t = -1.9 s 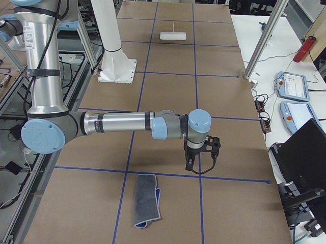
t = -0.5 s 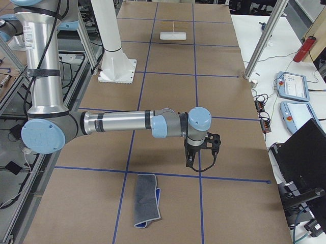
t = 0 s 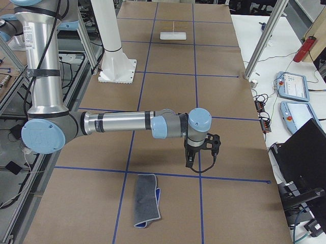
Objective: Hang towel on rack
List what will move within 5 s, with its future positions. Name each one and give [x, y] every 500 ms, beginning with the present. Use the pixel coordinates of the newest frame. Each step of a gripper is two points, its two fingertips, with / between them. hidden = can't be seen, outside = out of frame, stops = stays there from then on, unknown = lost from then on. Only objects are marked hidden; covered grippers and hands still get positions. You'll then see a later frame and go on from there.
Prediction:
robot's right gripper: [191, 147]/[189, 164] [192, 145]/[189, 162] [190, 146]/[187, 163] [191, 150]/[188, 166] [190, 152]/[187, 169] [175, 163]/[173, 180] [165, 166]/[163, 183] [158, 167]/[157, 183] [155, 171]/[153, 187] [155, 173]/[153, 187] [155, 176]/[154, 185]

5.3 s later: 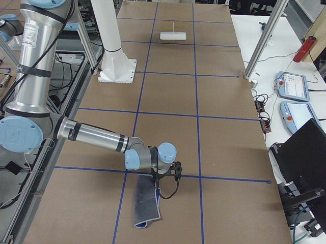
gray and blue towel: [147, 200] [147, 200] [147, 200] [147, 200] [149, 198] [160, 183] [171, 169] [180, 152] [181, 119] [183, 86] [180, 67]
robot's left gripper: outside/[185, 1] outside/[185, 1] outside/[185, 1] outside/[185, 1] outside/[185, 1] outside/[186, 0] outside/[186, 0] outside [195, 1]/[196, 3] [198, 14]/[202, 16] [194, 27]/[201, 29]
robot's right gripper: [155, 179]/[154, 181] [155, 178]/[155, 179] [156, 172]/[156, 181] [155, 171]/[155, 180] [155, 171]/[154, 180] [156, 174]/[156, 174] [169, 160]/[169, 160] [189, 122]/[189, 122] [195, 77]/[195, 77] [186, 53]/[186, 53] [173, 46]/[173, 46]

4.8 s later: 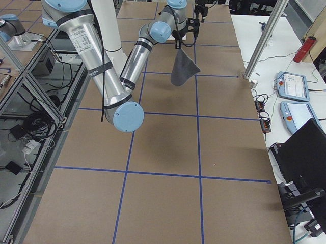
gray and blue towel: [183, 69] [175, 65] [171, 62] [170, 60] [169, 59] [170, 58] [173, 59] [176, 60] stops
robot's left gripper: [196, 22]/[202, 24] [191, 32]/[198, 34] [187, 42]/[193, 45] [185, 48]/[192, 50] [185, 48]/[192, 50] [185, 48]/[192, 50] [184, 50]/[190, 52] [181, 53]/[187, 55] [181, 53]/[187, 56] [183, 55]/[184, 56] [185, 54]/[185, 54]
robot's right gripper: [179, 48]/[179, 48] [170, 43]/[170, 43] [165, 37]/[165, 37] [164, 36]/[164, 36] [166, 38]/[166, 38] [170, 40]/[170, 40] [173, 39]/[173, 39] stops

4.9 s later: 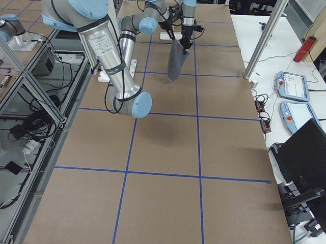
gray and blue towel: [177, 60] [181, 56] [185, 52] hidden hidden [178, 20] [178, 23] [177, 25] stops
robot's left gripper: [185, 55]/[185, 55] [189, 48]/[189, 48] [187, 40]/[188, 40] [188, 27]/[188, 27] [183, 19]/[183, 19] [179, 14]/[179, 14] [176, 15]/[176, 15] [176, 15]/[176, 15] [177, 14]/[177, 15] [182, 8]/[181, 13] [186, 5]/[185, 11]
robot's right gripper: [173, 39]/[174, 39] [168, 41]/[171, 48] [171, 53]/[173, 63] [181, 64]/[182, 74] [189, 73]/[190, 85] [190, 77]/[191, 89] [190, 78]/[191, 90] [190, 78]/[191, 90] [189, 79]/[191, 91] [186, 89]/[187, 101] [191, 113]/[190, 126]

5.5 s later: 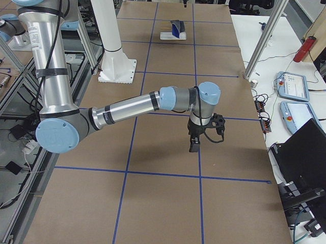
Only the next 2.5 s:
robot's left gripper: [185, 3]/[185, 8] outside/[183, 2] stops
robot's right gripper: [190, 135]/[191, 151] [182, 148]/[183, 165] [175, 162]/[176, 180] [177, 163]/[177, 181] [179, 162]/[179, 180] [181, 160]/[182, 178]

